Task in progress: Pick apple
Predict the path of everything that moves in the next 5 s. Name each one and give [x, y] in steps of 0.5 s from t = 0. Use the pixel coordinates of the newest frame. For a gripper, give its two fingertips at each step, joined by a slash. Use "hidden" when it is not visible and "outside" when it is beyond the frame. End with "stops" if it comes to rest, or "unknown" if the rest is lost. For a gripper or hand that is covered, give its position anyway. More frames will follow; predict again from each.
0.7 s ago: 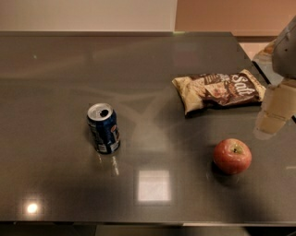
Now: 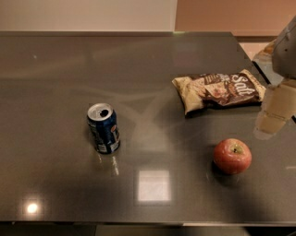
red apple: [232, 156] [232, 156] [232, 156] [232, 156] [232, 156] [232, 156] [233, 158] [233, 160] [234, 163] [231, 142] [229, 106]
robot gripper: [253, 60]/[259, 137] [244, 70]/[260, 145] [235, 80]/[260, 154] [228, 88]/[259, 161] [225, 95]/[260, 168] [224, 104]/[263, 179] [223, 116]/[259, 182] [223, 130]/[250, 181] [222, 143]/[242, 180] [221, 123]/[237, 158] [221, 86]/[234, 120]

